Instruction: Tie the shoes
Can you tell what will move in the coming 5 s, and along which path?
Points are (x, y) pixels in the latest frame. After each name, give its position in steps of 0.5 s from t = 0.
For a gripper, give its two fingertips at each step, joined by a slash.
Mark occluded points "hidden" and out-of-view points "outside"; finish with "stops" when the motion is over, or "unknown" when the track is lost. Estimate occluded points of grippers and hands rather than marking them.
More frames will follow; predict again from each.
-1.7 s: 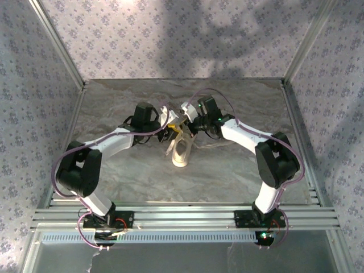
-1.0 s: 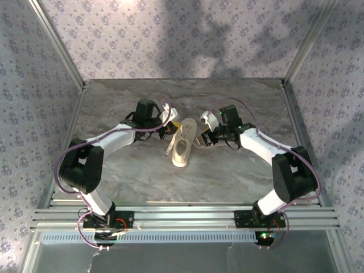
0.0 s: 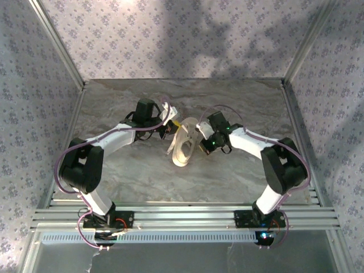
flat beige shoelace: (184, 139) (186, 139) (188, 139) (188, 138) (185, 135) (182, 132) (180, 130) (178, 132) (176, 134) stops
robot's left gripper: (180, 127)/(180, 127) (173, 125)/(173, 125) (185, 123)/(185, 123) (186, 123)/(186, 123) (185, 125)/(185, 125) (185, 126)/(185, 126) (182, 130)/(182, 130) (181, 129)/(181, 129) (182, 121)/(182, 121) (182, 121)/(182, 121) (180, 119)/(183, 121)
robot's right gripper: (202, 146)/(202, 146) (204, 147)/(204, 147) (198, 145)/(201, 143) (210, 144)/(220, 144) (211, 146)/(222, 148) (220, 132)/(220, 132) (164, 110)/(166, 109) (190, 100)/(198, 99) (181, 138)/(188, 129) (176, 130)/(182, 122) (179, 124)/(179, 124)

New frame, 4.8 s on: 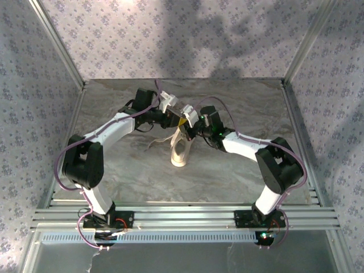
flat beige shoelace: (175, 134) (175, 134) (175, 134) (176, 133) (179, 130) (180, 130) (182, 132) (185, 136) stops
robot's left gripper: (182, 121)/(182, 121) (166, 117)/(171, 120) (152, 134)/(157, 139) (152, 142)/(154, 144) (163, 128)/(163, 128) (176, 118)/(176, 118) (177, 129)/(177, 129) (193, 140)/(193, 140) (190, 136)/(195, 139) (170, 120)/(176, 122) (181, 124)/(185, 125)
robot's right gripper: (178, 124)/(178, 124) (181, 124)/(181, 124) (182, 126)/(182, 126) (182, 127)/(182, 127) (183, 126)/(183, 126) (183, 128)/(183, 128) (184, 126)/(184, 126) (185, 125)/(185, 125) (184, 126)/(184, 126) (182, 129)/(182, 129) (179, 132)/(179, 132)

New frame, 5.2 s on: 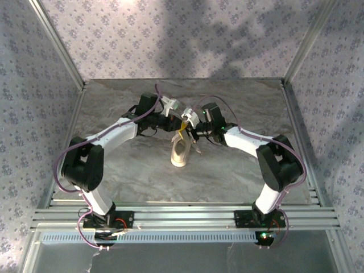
robot's left gripper: (184, 125)/(184, 125) (180, 122)/(180, 122) (179, 126)/(179, 126) (178, 125)/(178, 125) (177, 125)/(177, 125) (177, 125)/(177, 125) (176, 125)/(176, 125) (175, 126)/(175, 126) (169, 135)/(172, 137) (166, 125)/(170, 132) (179, 126)/(180, 134)
robot's right gripper: (179, 132)/(179, 131) (195, 122)/(201, 119) (196, 123)/(199, 123) (190, 125)/(194, 126) (184, 130)/(187, 130) (183, 132)/(186, 131) (184, 134)/(184, 134) (187, 130)/(187, 130) stops

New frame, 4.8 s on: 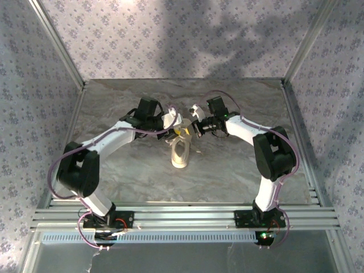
robot's left gripper: (177, 124)/(179, 133) (181, 128)/(181, 138) (182, 130)/(183, 137) (182, 130)/(182, 138) (181, 132)/(182, 139) (181, 131)/(182, 136) (181, 129)/(182, 137) (180, 126)/(179, 135) (181, 127)/(180, 136) (182, 129)/(182, 134) (183, 131)/(183, 134)

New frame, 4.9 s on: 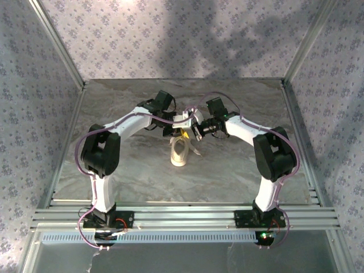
robot's right gripper: (185, 134)/(185, 134) (184, 135)/(184, 134) (192, 129)/(194, 128) (187, 130)/(189, 130) (186, 131)/(188, 131) (184, 133)/(186, 133) (184, 133)/(184, 133) (188, 132)/(188, 132) (187, 132)/(188, 132) (185, 133)/(186, 133) (184, 133)/(186, 134)

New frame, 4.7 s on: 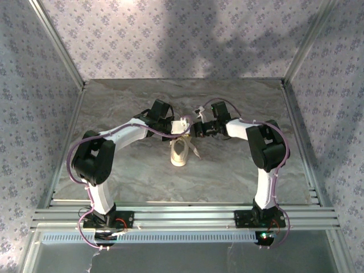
robot's right gripper: (184, 133)/(186, 134) (184, 133)/(186, 133) (185, 133)/(187, 133) (185, 132)/(188, 132) (184, 135)/(187, 135) (185, 136)/(185, 136) (186, 137)/(186, 137) (184, 138)/(184, 138) (186, 136)/(186, 136) (196, 129)/(199, 128) (188, 130)/(191, 131)

